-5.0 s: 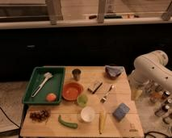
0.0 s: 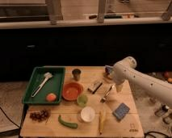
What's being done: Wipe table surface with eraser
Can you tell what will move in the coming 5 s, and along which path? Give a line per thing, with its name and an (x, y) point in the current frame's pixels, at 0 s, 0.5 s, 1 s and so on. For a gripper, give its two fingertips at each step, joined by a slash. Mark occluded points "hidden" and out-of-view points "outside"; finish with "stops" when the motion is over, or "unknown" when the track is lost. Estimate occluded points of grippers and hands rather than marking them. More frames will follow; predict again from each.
robot's right gripper: (119, 92)/(110, 78) (117, 92)/(108, 78) (116, 92)/(107, 78) (115, 92)/(106, 78) (114, 92)/(105, 78) (114, 92)/(105, 79) (111, 91)/(101, 78) (108, 91)/(97, 79) (105, 92)/(94, 80) (103, 92)/(92, 81) (101, 92)/(93, 84)

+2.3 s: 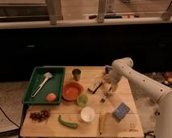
robot's right gripper: (114, 92)/(105, 79) (112, 92)/(103, 79) (109, 91)/(98, 78) (106, 91)/(94, 79) (104, 92)/(92, 81) (103, 92)/(92, 82) (99, 90)/(95, 86) (98, 88)/(97, 87) (101, 85)/(100, 84) (101, 84)/(100, 83) (98, 84)/(97, 83)

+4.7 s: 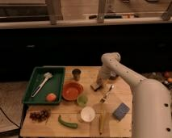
black and white eraser: (98, 85) (95, 86) (95, 86) (95, 85) (95, 85) (97, 90) (99, 89) (96, 87) (94, 90) (98, 91) (99, 88)
robot's right gripper: (100, 84)/(100, 83) (98, 85)/(97, 84) (102, 87)/(101, 87) (101, 84)/(101, 83) (97, 84)/(96, 84) (98, 88)/(97, 87) (102, 87)/(101, 87) (97, 84)/(96, 84) (95, 89)/(94, 88) (101, 90)/(100, 90) (101, 86)/(100, 85)

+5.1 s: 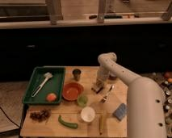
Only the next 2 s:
black and white eraser: (99, 87) (97, 88) (93, 91) (94, 90) (97, 89)
robot's right gripper: (100, 86)/(100, 85) (100, 87)/(99, 86) (93, 89)/(93, 88) (99, 89)/(98, 89) (98, 86)/(97, 86)

